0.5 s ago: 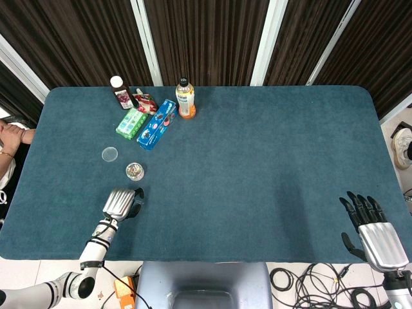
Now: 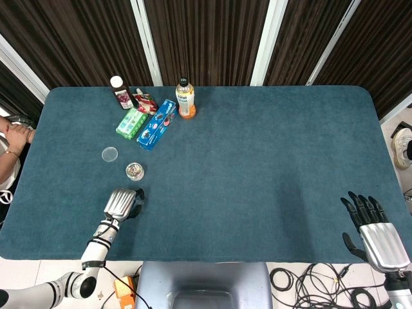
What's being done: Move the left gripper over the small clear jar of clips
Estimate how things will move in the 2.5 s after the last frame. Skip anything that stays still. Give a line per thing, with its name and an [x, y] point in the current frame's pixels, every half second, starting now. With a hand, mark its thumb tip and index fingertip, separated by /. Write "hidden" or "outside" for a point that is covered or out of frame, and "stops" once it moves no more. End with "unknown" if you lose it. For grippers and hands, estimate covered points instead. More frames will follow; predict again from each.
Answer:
left robot hand: [140, 205]/[143, 199] [141, 203]/[142, 201] [138, 201]/[138, 199] [134, 190]/[134, 187] [132, 174]/[132, 171] [132, 169]/[131, 167]

